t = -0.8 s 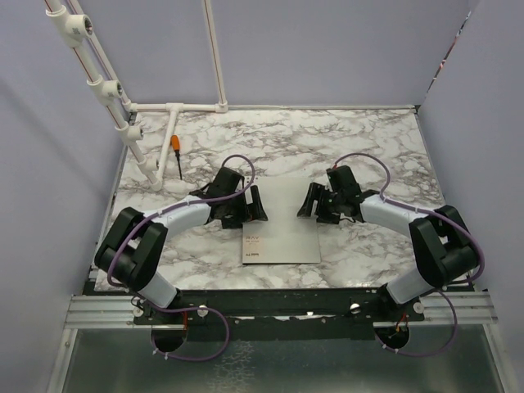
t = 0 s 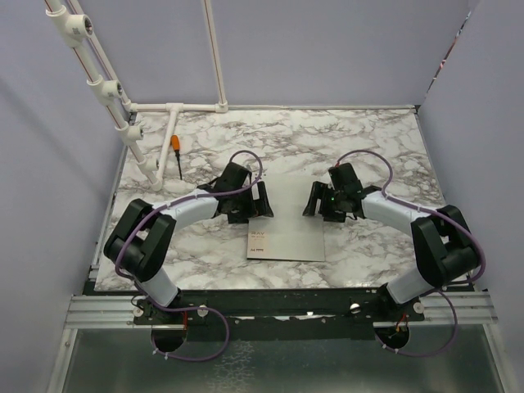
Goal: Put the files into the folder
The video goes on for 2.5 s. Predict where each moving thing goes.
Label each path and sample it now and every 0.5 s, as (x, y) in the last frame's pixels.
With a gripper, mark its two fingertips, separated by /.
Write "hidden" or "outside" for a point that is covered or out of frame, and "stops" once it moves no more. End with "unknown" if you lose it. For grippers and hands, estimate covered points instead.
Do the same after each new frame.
robot's left gripper: (249, 220)/(273, 215) (239, 211)/(265, 208) (232, 177)/(260, 178) (209, 183)/(238, 184) (209, 193)/(237, 196) (214, 193)/(241, 197)
robot's right gripper: (304, 213)/(323, 218) (313, 191)/(334, 195) (331, 171)/(358, 173) (345, 185)/(371, 186) (351, 187)/(378, 185) (352, 188)/(378, 185)

